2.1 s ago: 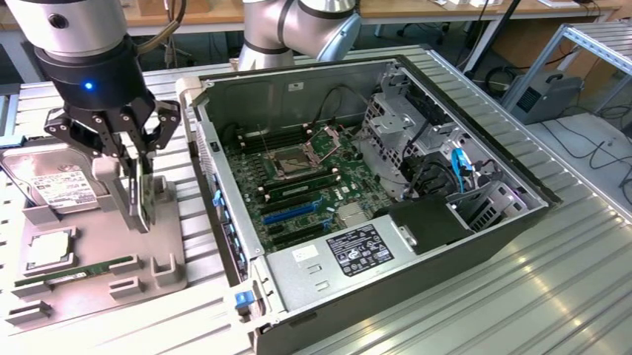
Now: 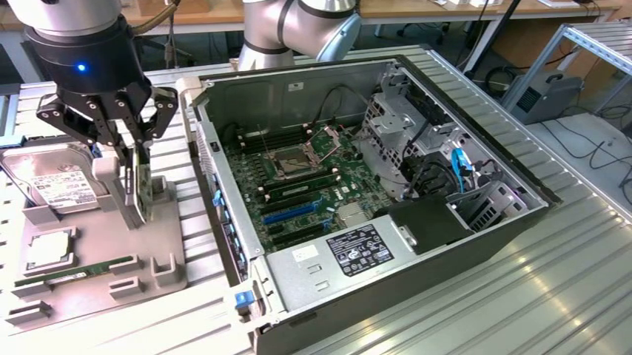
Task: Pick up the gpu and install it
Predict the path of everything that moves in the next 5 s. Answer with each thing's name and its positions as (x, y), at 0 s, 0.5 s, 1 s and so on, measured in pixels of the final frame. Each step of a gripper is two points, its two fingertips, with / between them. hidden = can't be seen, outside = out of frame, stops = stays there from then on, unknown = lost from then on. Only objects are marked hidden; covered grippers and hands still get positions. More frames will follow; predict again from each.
graphics card (GPU): (136, 179) (135, 178) (133, 174) (131, 168) (129, 161) (127, 155) (125, 148) (123, 140) (120, 134) (117, 127) (115, 121)
gripper: (145, 160)/(130, 162) (144, 158)/(129, 160) (144, 155)/(128, 157) (142, 150)/(126, 152) (139, 143)/(123, 145) (137, 136)/(121, 138) (134, 128)/(117, 129) (131, 120)/(114, 122) (129, 114)/(112, 116) (127, 107)/(109, 109) (124, 100)/(106, 101)

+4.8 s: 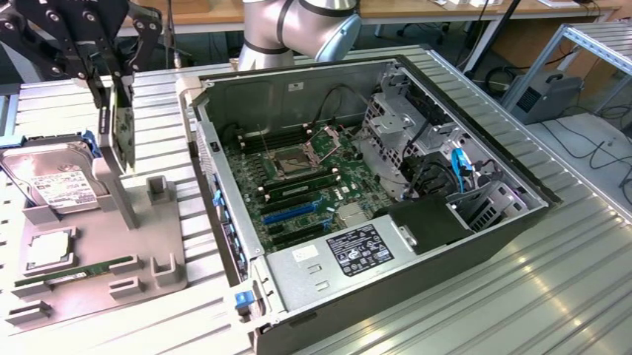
graphics card (GPU): (117, 124) (113, 118) (113, 115) (114, 114) (122, 113) (135, 110) (149, 108) (164, 106) (187, 103) (203, 101) (219, 98)
gripper: (125, 103)/(107, 104) (123, 96)/(105, 97) (122, 93)/(103, 94) (122, 92)/(103, 94) (129, 92)/(111, 93) (143, 90)/(125, 91) (157, 88)/(139, 90) (170, 87)/(153, 88) (187, 85)/(171, 86) (205, 83)/(189, 84) (224, 81)/(209, 82)

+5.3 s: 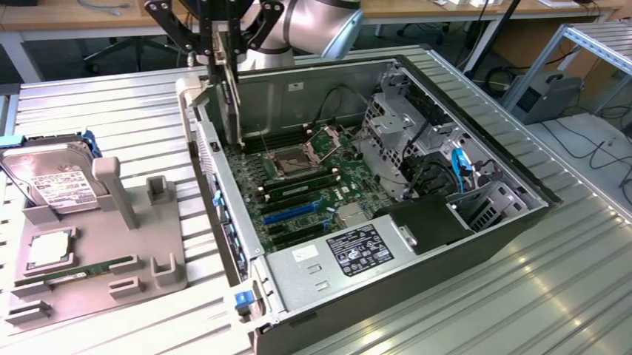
graphics card (GPU): (229, 97) (250, 94) (269, 91) (293, 88) (309, 85) (321, 84) (326, 84) (331, 84) (337, 84) (339, 86) (338, 91)
gripper: (234, 80)/(219, 80) (250, 78)/(235, 79) (266, 76)/(252, 77) (288, 74)/(274, 75) (309, 72)/(297, 72) (321, 70)/(308, 71) (326, 70)/(313, 71) (331, 70)/(319, 70) (337, 70)/(325, 71) (340, 73)/(329, 74) (339, 79)/(327, 80)

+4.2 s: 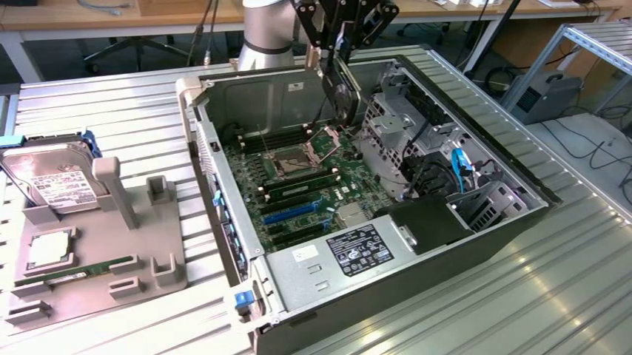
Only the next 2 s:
graphics card (GPU): (339, 84) (338, 88) (338, 93) (338, 97) (338, 101)
gripper: (339, 71)/(327, 72) (340, 76)/(328, 76) (339, 81)/(327, 82) (338, 85)/(327, 86) (338, 88)/(326, 89)

